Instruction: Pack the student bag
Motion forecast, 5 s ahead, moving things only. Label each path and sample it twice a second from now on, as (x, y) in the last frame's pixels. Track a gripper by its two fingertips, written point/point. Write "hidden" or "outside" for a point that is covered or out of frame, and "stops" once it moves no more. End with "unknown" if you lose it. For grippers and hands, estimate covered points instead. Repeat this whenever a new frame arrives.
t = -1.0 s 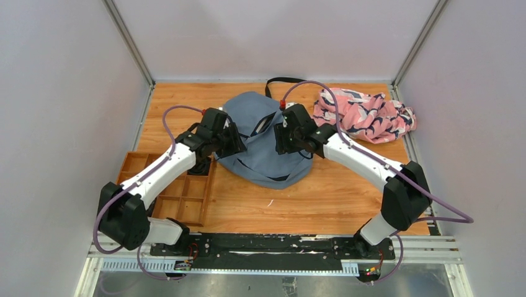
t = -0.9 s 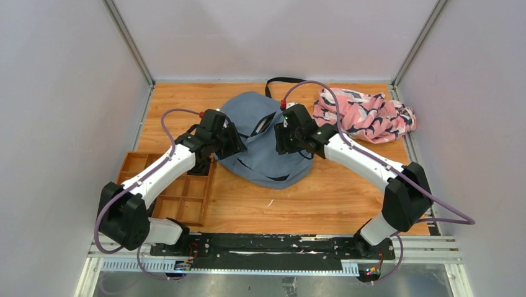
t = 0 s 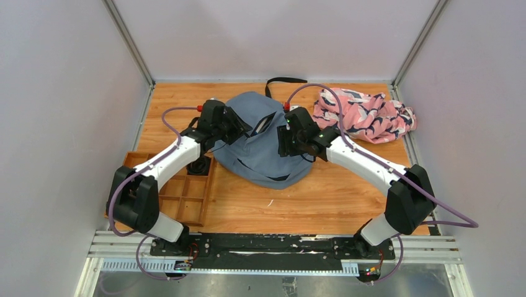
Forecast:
robot's left gripper: (243, 135)/(250, 127) (250, 127)/(250, 127) (246, 129)/(255, 125) (248, 128)/(254, 126) (254, 126)/(254, 126) (267, 114)/(267, 114) (260, 111)/(269, 109) (247, 123)/(257, 121) (246, 139)/(256, 138) (249, 139)/(256, 138) (253, 139)/(253, 139)
robot's right gripper: (279, 151)/(290, 149) (280, 151)/(291, 149) (286, 150)/(297, 149) (286, 151)/(297, 151) (285, 158)/(295, 158) (281, 171)/(290, 171) (276, 147)/(286, 146) (263, 118)/(273, 118) (258, 117)/(267, 118) (258, 121)/(263, 122) (260, 124)/(260, 124)

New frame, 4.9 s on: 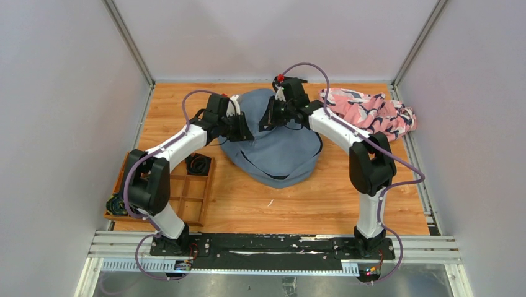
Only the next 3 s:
robot's left gripper: (253, 139)/(254, 139) (253, 139)/(253, 139) (254, 139)/(254, 139) (253, 139)/(253, 139) (247, 143)/(247, 143) (243, 145)/(243, 145) (238, 141)/(243, 141)
robot's right gripper: (260, 124)/(260, 124) (260, 123)/(264, 123) (263, 126)/(263, 126) (271, 122)/(271, 122) (291, 111)/(291, 111) (292, 110)/(292, 110) (297, 110)/(304, 112)

